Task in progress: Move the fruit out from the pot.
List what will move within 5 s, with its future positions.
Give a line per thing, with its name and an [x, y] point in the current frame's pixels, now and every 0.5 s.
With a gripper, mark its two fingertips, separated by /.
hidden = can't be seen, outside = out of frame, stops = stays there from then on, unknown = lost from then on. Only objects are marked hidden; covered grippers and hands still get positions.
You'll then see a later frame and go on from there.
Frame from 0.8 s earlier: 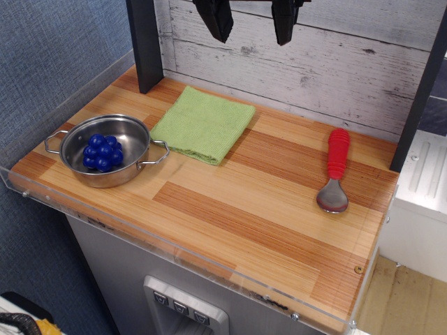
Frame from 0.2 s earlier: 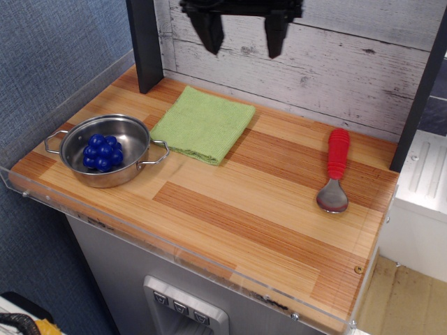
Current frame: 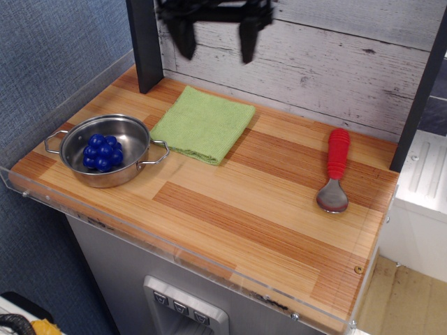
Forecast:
blue toy berry cluster: [103, 153] [103, 153] [103, 153] [103, 153] [103, 153] [100, 154] [98, 154] [101, 148] [115, 121] [156, 143] [215, 198]
black robot gripper: [189, 59]/[247, 62] [127, 87]/[184, 89] [75, 117]/[132, 114] [68, 138]/[123, 135] [69, 151]/[122, 148] [68, 158]/[118, 154] [75, 157]/[117, 154] [80, 151]/[117, 148] [94, 123]/[132, 123] [135, 145]/[173, 149] [194, 199]/[231, 209]

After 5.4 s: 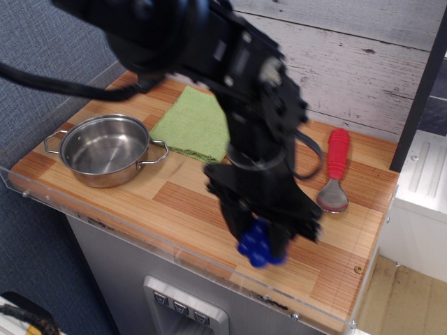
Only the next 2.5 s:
blue toy berry cluster: [263, 242] [275, 253] [287, 263] [297, 271] stops
black robot gripper: [241, 242]/[277, 258] [247, 235]/[291, 255] [253, 229]/[306, 252] [251, 213]/[310, 238] [214, 162]/[274, 182] [182, 153]/[244, 168]

